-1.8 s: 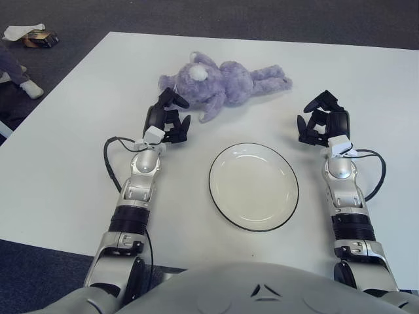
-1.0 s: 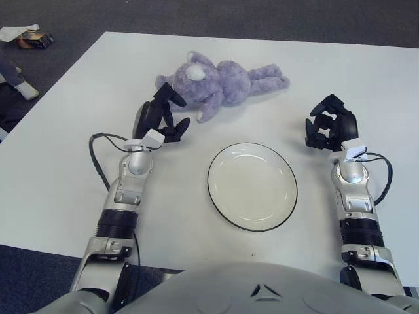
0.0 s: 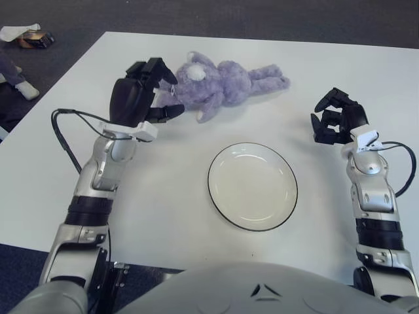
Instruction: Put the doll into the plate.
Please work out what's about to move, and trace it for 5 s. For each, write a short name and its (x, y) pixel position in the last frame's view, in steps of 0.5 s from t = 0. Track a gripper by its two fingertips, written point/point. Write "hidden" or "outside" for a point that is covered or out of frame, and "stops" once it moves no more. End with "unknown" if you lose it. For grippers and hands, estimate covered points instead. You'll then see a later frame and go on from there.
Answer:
left gripper: (184, 107)/(177, 83) (185, 103)/(179, 63) (186, 100)/(181, 46) (187, 104)/(185, 43) (187, 107)/(188, 47) (188, 109)/(191, 51) (195, 107)/(194, 50) (203, 98)/(193, 43) (211, 88)/(192, 37) (214, 86)/(193, 36) (216, 94)/(201, 43)

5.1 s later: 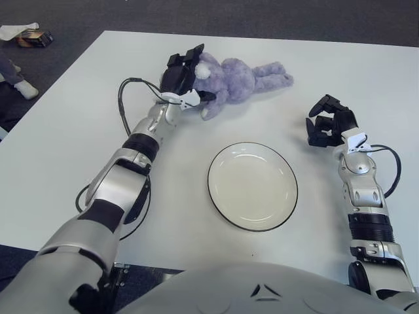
purple plush rabbit doll: (225, 81) (227, 80) (227, 80) (224, 80) (223, 80) (223, 80) (223, 82) (222, 76) (225, 66) (230, 58) (234, 58)
left gripper: (216, 97)/(204, 44) (212, 101)/(206, 45) (209, 106)/(209, 51) (205, 102)/(205, 59) (203, 100)/(204, 64) (202, 100)/(205, 65) (202, 103)/(210, 69) (204, 96)/(219, 69) (207, 86)/(227, 64) (211, 79)/(233, 59) (215, 79)/(239, 61)
right gripper: (307, 118)/(309, 116) (307, 116)/(310, 114) (307, 116)/(310, 114) (307, 117)/(309, 116) (308, 119)/(310, 118) (309, 121)/(311, 120) (310, 100)/(312, 98) (305, 72)/(307, 68) (291, 63)/(294, 55) (282, 63)/(287, 52) (287, 58)/(283, 42)

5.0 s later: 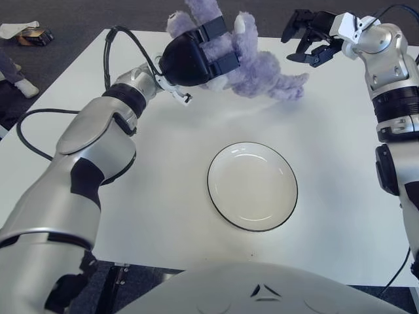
purple plush rabbit doll: (234, 58) (237, 52) (239, 51) (240, 46) (243, 44) (246, 42) (250, 41) (253, 40) (255, 40) stops
left gripper: (215, 79)/(239, 61) (219, 74)/(244, 54) (221, 73)/(246, 53) (224, 65)/(249, 42) (226, 61)/(254, 34) (228, 56)/(258, 26) (230, 52)/(263, 20) (235, 54)/(270, 21) (237, 54)/(274, 20) (238, 52)/(275, 12) (240, 52)/(274, 5)
right gripper: (287, 58)/(283, 42) (279, 75)/(268, 44) (278, 84)/(266, 45) (273, 84)/(263, 39) (271, 82)/(263, 37) (268, 80)/(263, 34) (266, 80)/(265, 33) (267, 80)/(272, 35) (270, 78)/(277, 36) (272, 75)/(280, 38) (274, 74)/(283, 40)

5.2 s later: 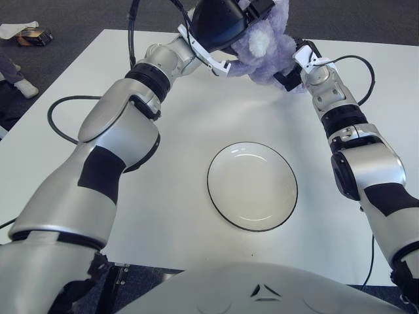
purple plush rabbit doll: (259, 38) (264, 40) (267, 42) (270, 45) (267, 54) (255, 76) (238, 100) stops
left gripper: (241, 53)/(273, 3) (253, 61)/(274, 3) (258, 64)/(283, 7) (262, 70)/(291, 11) (257, 78)/(293, 15) (254, 82)/(295, 16) (252, 79)/(293, 12) (271, 72)/(302, 0) (276, 69)/(300, 0) (264, 74)/(293, 4) (251, 77)/(278, 20)
right gripper: (274, 74)/(284, 41) (280, 75)/(289, 42) (282, 79)/(292, 46) (284, 83)/(294, 51) (285, 86)/(291, 56) (287, 90)/(283, 60) (284, 81)/(286, 68) (287, 83)/(290, 71) (286, 82)/(289, 69) (288, 82)/(291, 70) (294, 73)/(298, 60)

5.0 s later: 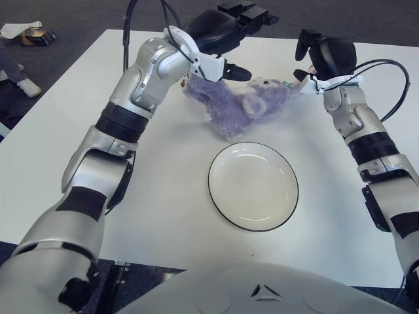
left gripper: (251, 77)/(278, 20) (244, 69)/(253, 33) (238, 63)/(231, 46) (238, 62)/(224, 54) (244, 60)/(228, 60) (249, 56)/(233, 58) (253, 53)/(238, 56) (253, 51)/(242, 48) (253, 48)/(246, 40) (253, 46)/(249, 32) (254, 43)/(250, 27)
right gripper: (294, 73)/(298, 60) (299, 73)/(305, 58) (303, 74)/(309, 56) (301, 78)/(296, 48) (297, 84)/(280, 51) (290, 87)/(270, 56) (283, 89)/(261, 62) (278, 93)/(256, 68) (272, 97)/(250, 74) (266, 101)/(245, 80) (266, 111)/(243, 85)

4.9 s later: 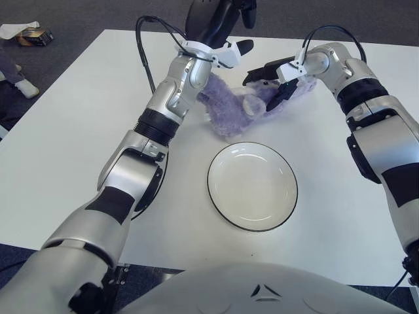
purple plush rabbit doll: (240, 100) (242, 98) (245, 96) (251, 92) (257, 89) (261, 89) (263, 90) (264, 85) (265, 81) (265, 77) (266, 73)
left gripper: (253, 43)/(249, 28) (255, 41)/(251, 22) (253, 39)/(248, 20) (249, 39)/(245, 20) (245, 39)/(242, 19) (211, 42)/(207, 23) (170, 46)/(164, 27) (167, 55)/(159, 40) (164, 64)/(155, 53) (165, 72)/(154, 63) (170, 77)/(161, 69)
right gripper: (266, 111)/(243, 84) (265, 115)/(245, 86) (263, 114)/(248, 84) (268, 112)/(255, 81) (273, 109)/(262, 77) (279, 111)/(266, 77) (287, 113)/(268, 79) (287, 107)/(268, 72) (287, 100)/(268, 64) (289, 96)/(272, 61) (293, 96)/(279, 63)

